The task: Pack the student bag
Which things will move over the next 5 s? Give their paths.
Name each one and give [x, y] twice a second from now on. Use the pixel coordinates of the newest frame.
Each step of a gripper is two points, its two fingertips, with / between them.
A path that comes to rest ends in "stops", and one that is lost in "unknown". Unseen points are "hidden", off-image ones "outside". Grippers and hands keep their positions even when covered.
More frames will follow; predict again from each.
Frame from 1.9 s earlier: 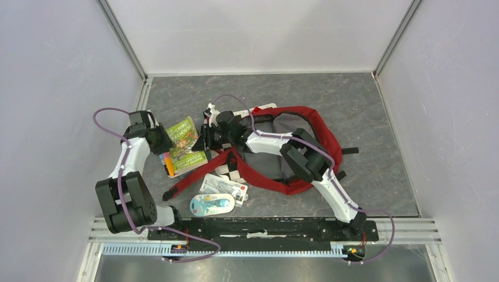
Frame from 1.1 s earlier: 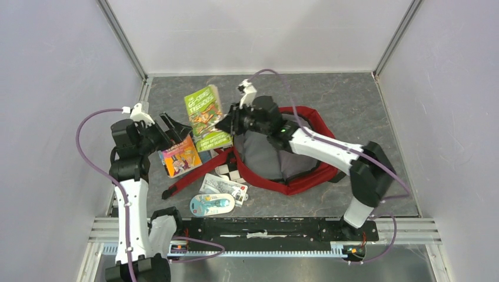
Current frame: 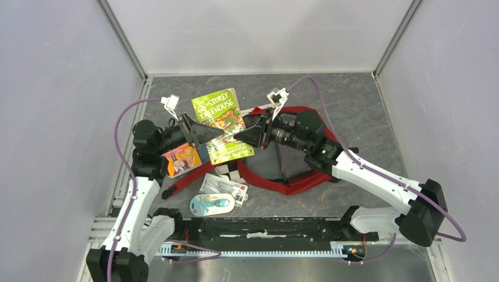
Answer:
green Treehouse book: [223, 126] [220, 136] [214, 144] [213, 148] [214, 153] [214, 154] [214, 156] [221, 146] [253, 146] [277, 130] [281, 133]
red backpack with grey lining: [287, 150] [287, 150] [287, 150] [287, 150] [287, 150] [286, 149] [286, 149] [286, 149] [295, 141] [298, 140] [300, 137]
robot's left gripper: [220, 130]/[223, 130] [219, 138]/[221, 137] [210, 148]/[213, 147] [210, 151]/[213, 150] [210, 156]/[213, 156] [210, 157]/[213, 157] [210, 159]/[213, 158] [217, 150]/[220, 148] [248, 149]/[251, 148] [274, 134]/[277, 133] [279, 137]/[282, 136]
robot's right gripper: [235, 134]/[237, 132] [252, 132]/[270, 121] [304, 144]/[323, 142] [312, 148]/[325, 147] [313, 145]/[319, 144] [308, 139]/[315, 138] [302, 129]/[309, 127] [306, 128]/[306, 128] [315, 107]/[315, 107] [317, 104]/[317, 104] [316, 99]/[316, 99]

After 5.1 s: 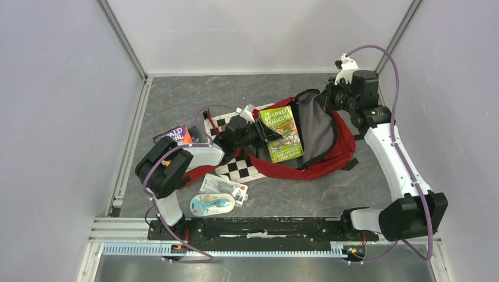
green Treehouse book: [281, 134] [294, 129] [304, 129] [309, 133] [309, 140] stops
purple and orange Roald Dahl book: [179, 151] [179, 151] [179, 151] [179, 151] [179, 151] [179, 151] [179, 151] [181, 149] [187, 143] stops
red backpack with grey lining: [300, 136] [303, 137] [307, 137] [312, 138] stops
robot's left gripper: [279, 138]/[282, 136] [291, 136]/[293, 134] [304, 131]/[307, 129] [310, 138]/[313, 136] [284, 140]/[300, 138] [212, 126]/[231, 121] [149, 155]/[164, 140] [162, 162]/[174, 147] [177, 158]/[183, 153] stops
robot's right gripper: [316, 98]/[316, 98] [309, 98]/[309, 98] [302, 97]/[302, 97] [300, 99]/[300, 99] [331, 111]/[331, 111] [333, 123]/[356, 123] [305, 108]/[327, 106] [243, 142]/[261, 132] [218, 153]/[234, 142] [198, 144]/[212, 134] [200, 146]/[209, 140]

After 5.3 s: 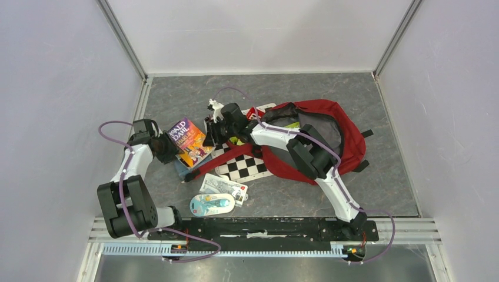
purple and orange Roald Dahl book: [190, 143] [200, 141] [207, 124] [209, 116] [210, 114] [227, 125] [266, 139] [291, 133] [286, 131] [287, 129] [292, 132]
robot's left gripper: [178, 157]/[183, 152] [175, 157]/[188, 147] [184, 139]/[197, 131] [209, 131]/[214, 128] [213, 126]/[213, 126] [226, 140]/[227, 140] [268, 150]/[269, 150] [290, 145]/[291, 145] [288, 143]/[289, 142] [285, 142]/[286, 141] [294, 142]/[295, 141]
robot's right gripper: [204, 145]/[208, 143] [214, 140]/[214, 140] [226, 128]/[226, 128] [228, 120]/[228, 120] [231, 120]/[231, 120] [263, 110]/[283, 103] [329, 130]/[351, 132] [334, 135]/[352, 139] [328, 131]/[335, 132] [333, 128]/[333, 128] [343, 106]/[343, 106]

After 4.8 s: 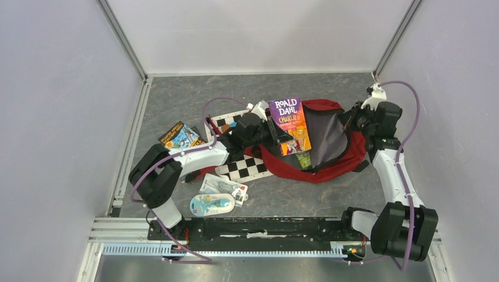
purple and orange Roald Dahl book: [290, 127] [294, 136] [305, 138] [311, 137] stops
robot's left gripper: [291, 138]/[292, 138] [293, 148]/[294, 147] [308, 148]/[309, 148] [307, 146]/[315, 144] [283, 135]/[302, 135] [218, 134]/[235, 129] [166, 141]/[182, 129] [161, 154]/[175, 140] [168, 149]/[176, 139] [171, 145]/[176, 138] [170, 148]/[182, 135]
robot's right gripper: [339, 115]/[339, 115] [345, 102]/[345, 102] [330, 102]/[330, 102] [328, 102]/[328, 102] [349, 122]/[349, 122] [336, 127]/[357, 131] [307, 119]/[327, 117] [225, 136]/[240, 126] [200, 150]/[212, 141] [201, 151]/[210, 146] [207, 145]/[208, 144]

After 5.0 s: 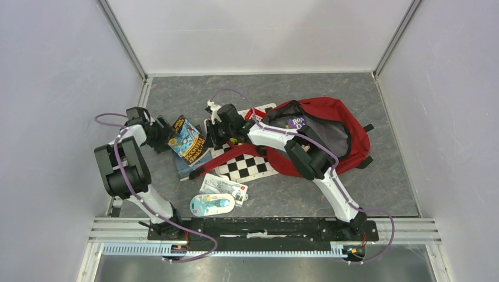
black and blue Treehouse book: [188, 141] [216, 127] [225, 113] [222, 110] [222, 112] [227, 115] [231, 123] [232, 125] [229, 126] [230, 126] [233, 127]
robot's left gripper: [170, 147]/[180, 136] [172, 132]/[186, 121] [220, 120]/[228, 120] [228, 115]/[228, 118] [228, 115]/[228, 116] [230, 119]/[230, 120] [237, 128]/[237, 129] [234, 125]/[234, 132] [232, 128]/[232, 137] [229, 136]/[229, 142] [230, 140]/[230, 141]
robot's right gripper: [205, 145]/[207, 145] [230, 135]/[232, 135] [251, 124]/[253, 123] [244, 127]/[245, 126] [248, 125]/[249, 124] [251, 127]/[262, 121] [241, 130]/[248, 122] [245, 131]/[246, 129] [241, 132]/[242, 131] [243, 130]/[244, 129] [247, 130]/[249, 128]

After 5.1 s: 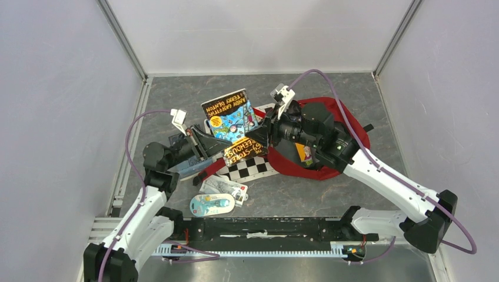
black and blue Treehouse book: [234, 127] [262, 127] [279, 129] [288, 130] [298, 132] [309, 135] [315, 137] stops
robot's left gripper: [231, 140]/[231, 141] [253, 139]/[254, 139] [279, 137]/[280, 136] [283, 139]/[284, 138] [294, 141]/[296, 141] [309, 145]/[310, 144] [302, 143]/[315, 140] [268, 136]/[288, 138] [200, 135]/[219, 130] [169, 153]/[187, 143] [172, 161]/[189, 151]
robot's right gripper: [247, 131]/[252, 126] [309, 116]/[332, 113] [339, 128]/[360, 130] [336, 127]/[336, 127] [341, 110]/[341, 110] [333, 109]/[333, 109] [338, 109]/[338, 109] [333, 126]/[351, 129] [313, 121]/[335, 119] [227, 150]/[242, 140] [205, 161]/[217, 153]

